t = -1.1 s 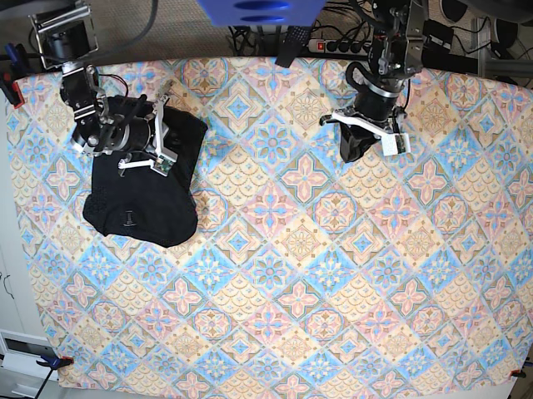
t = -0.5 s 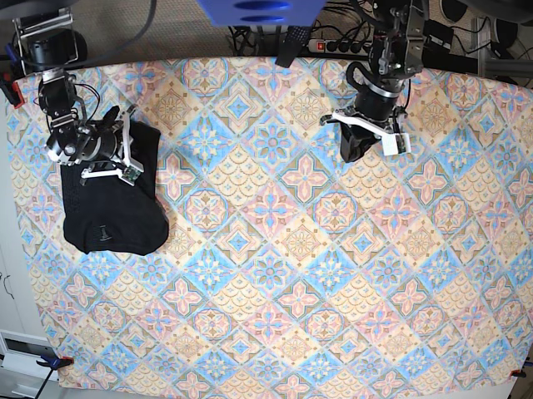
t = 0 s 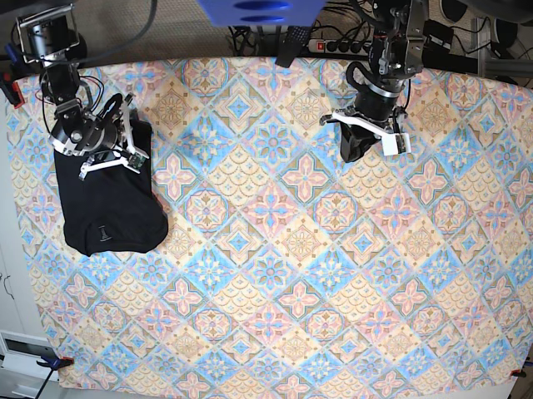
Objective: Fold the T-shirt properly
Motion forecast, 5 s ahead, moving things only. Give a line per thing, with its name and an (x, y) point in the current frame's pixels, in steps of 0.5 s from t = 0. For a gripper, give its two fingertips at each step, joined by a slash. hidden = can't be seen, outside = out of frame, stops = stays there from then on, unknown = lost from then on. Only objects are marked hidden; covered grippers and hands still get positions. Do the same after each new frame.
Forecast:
robot's left gripper: (343, 155)/(340, 156) (343, 156)/(340, 157) (342, 155)/(339, 156) (343, 155)/(340, 156) (343, 156)/(340, 157) (344, 155)/(341, 155) (345, 156)/(343, 156) (358, 137)/(355, 137) (384, 64)/(381, 63) (388, 2)/(387, 2) (352, 13)/(350, 13)
robot's right gripper: (120, 137)/(118, 140) (155, 128)/(153, 130) (115, 145)/(113, 148) (105, 150)/(103, 152) (126, 141)/(124, 143) (88, 153)/(85, 155) (84, 120)/(81, 122) (63, 128)/(60, 130) (58, 56)/(55, 58) outside outside

